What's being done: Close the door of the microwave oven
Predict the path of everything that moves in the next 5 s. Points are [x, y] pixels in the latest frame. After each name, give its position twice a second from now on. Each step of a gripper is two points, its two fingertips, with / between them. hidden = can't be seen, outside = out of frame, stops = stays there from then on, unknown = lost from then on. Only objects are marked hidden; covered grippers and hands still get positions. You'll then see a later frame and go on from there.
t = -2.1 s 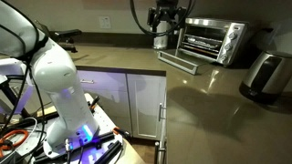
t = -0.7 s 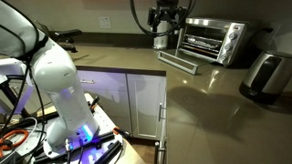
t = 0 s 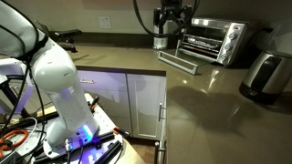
gripper: [180, 39]/[162, 37] [184, 39]/[166, 38] [195, 38]/[179, 38] [189, 43]/[174, 41] [185, 41]/[170, 38] [171, 53]/[158, 49] [164, 59]/[155, 55] [165, 62]/[155, 57] [171, 65]/[161, 60] [176, 64]/[165, 61] [177, 63]/[167, 61]

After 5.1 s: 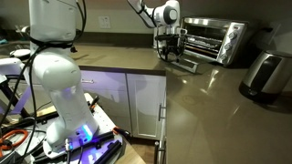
glass oven door with silver handle: [186, 60] [186, 60] [186, 61] [186, 61] [186, 61] [186, 61] [186, 60] [187, 57] [188, 54] [188, 53] [190, 50]
gripper: [177, 63]/[167, 61] [180, 59]/[170, 59] [189, 53]/[177, 55] [188, 54]/[177, 54] [180, 57]/[169, 54] [175, 63]/[165, 57] [177, 63]/[167, 60] [179, 59]/[168, 57] [182, 51]/[171, 51] [183, 49]/[172, 49] [187, 45]/[176, 45]

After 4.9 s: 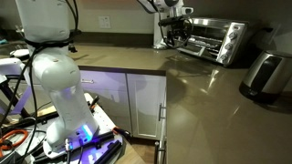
glass oven door with silver handle: [189, 51] [191, 47] [193, 44] [195, 42] [196, 41] stops
gripper: [185, 46]/[174, 47] [194, 40]/[182, 42] [199, 38]/[187, 40] [205, 31]/[192, 35] [212, 21]/[198, 28] [213, 15]/[199, 23] [212, 14]/[198, 21] [203, 19]/[189, 24] [193, 23]/[180, 24] [192, 34]/[179, 33] [202, 34]/[188, 36]

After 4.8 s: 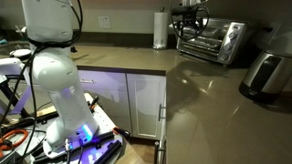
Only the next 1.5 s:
gripper: [196, 37]/[183, 37] [209, 28]/[194, 32] [195, 27]/[182, 28] [184, 24]/[170, 24]

